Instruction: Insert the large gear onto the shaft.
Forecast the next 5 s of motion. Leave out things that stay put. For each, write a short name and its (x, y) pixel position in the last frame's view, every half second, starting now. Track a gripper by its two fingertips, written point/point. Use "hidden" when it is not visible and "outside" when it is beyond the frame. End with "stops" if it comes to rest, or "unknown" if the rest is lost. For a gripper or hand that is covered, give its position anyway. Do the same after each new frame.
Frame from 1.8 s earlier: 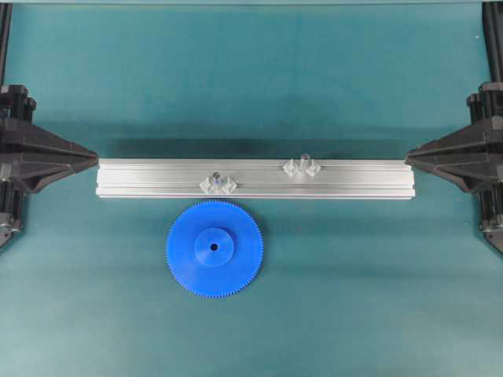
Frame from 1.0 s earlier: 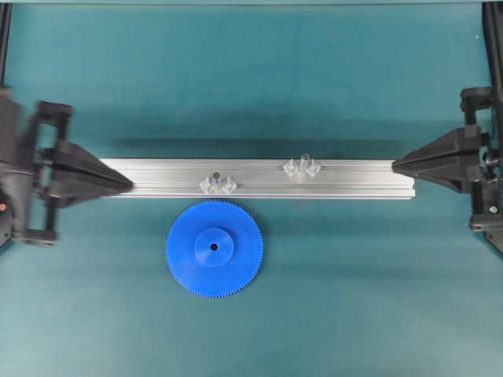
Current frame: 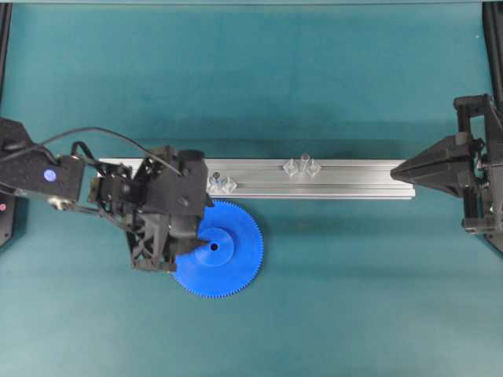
large blue gear: (214, 249) (214, 249) (214, 249) (214, 249) (214, 249) (214, 249) (214, 249) (214, 249) (214, 249) (214, 249) (203, 251)
robot's left gripper: (213, 204)/(207, 247) (222, 217)/(213, 269) (224, 219)/(215, 269) (223, 220)/(215, 270) (226, 221)/(218, 271) (225, 221)/(217, 271) (226, 226)/(218, 276) (224, 230)/(217, 280) (218, 230)/(211, 279) (217, 233)/(210, 275) (216, 232)/(206, 274)
robot's right gripper: (397, 173)/(397, 167) (403, 175)/(402, 169) (409, 176)/(409, 171) (410, 176)/(410, 171) (410, 176)/(410, 171) (410, 176)/(410, 171) (410, 177)/(410, 172) (413, 177)/(413, 172) stops

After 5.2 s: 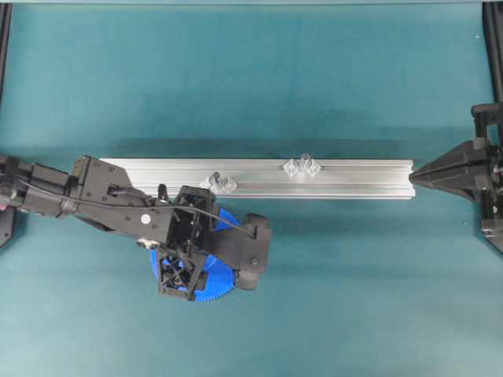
large blue gear: (198, 252) (214, 253) (242, 227) (268, 194) (294, 164) (308, 156) (310, 157) (308, 157) (305, 158) stops
robot's left gripper: (214, 232)/(204, 275) (231, 232)/(217, 275) (255, 206)/(239, 252) (285, 161)/(267, 207) (312, 136)/(295, 180) (328, 139)/(311, 181) (319, 132)/(302, 174) (305, 134)/(287, 174) (314, 133)/(296, 173) (327, 132)/(309, 173) (325, 131)/(308, 172)
robot's right gripper: (416, 177)/(415, 172) (417, 178)/(417, 173) (417, 179)/(417, 174) (422, 178)/(421, 173) (425, 178)/(425, 173) stops

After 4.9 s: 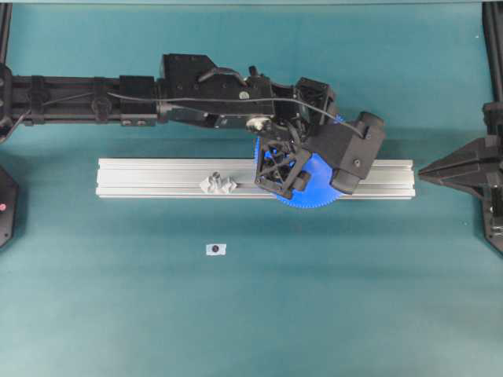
robot's left gripper: (325, 132)/(308, 173) (325, 131)/(307, 172) (329, 124)/(310, 170) (321, 125)/(302, 171) (318, 127)/(300, 173) (316, 136)/(298, 182) (315, 134)/(297, 180) (324, 128)/(306, 174) (305, 126)/(289, 174) (270, 119)/(261, 171) (224, 115)/(223, 169)
robot's right gripper: (426, 174)/(425, 169) (426, 174)/(425, 170) (426, 174)/(425, 170) (426, 174)/(425, 169) (425, 174)/(425, 169) (426, 174)/(425, 169) (426, 174)/(425, 169) (425, 174)/(425, 169) (429, 174)/(428, 169) (438, 178)/(438, 173) (441, 177)/(441, 172)

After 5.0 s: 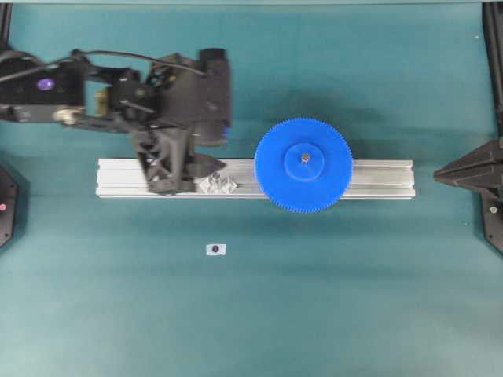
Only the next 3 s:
robot's left gripper: (224, 115)/(223, 169) (186, 120)/(186, 175) (171, 141)/(169, 196) (162, 137)/(159, 194) stops

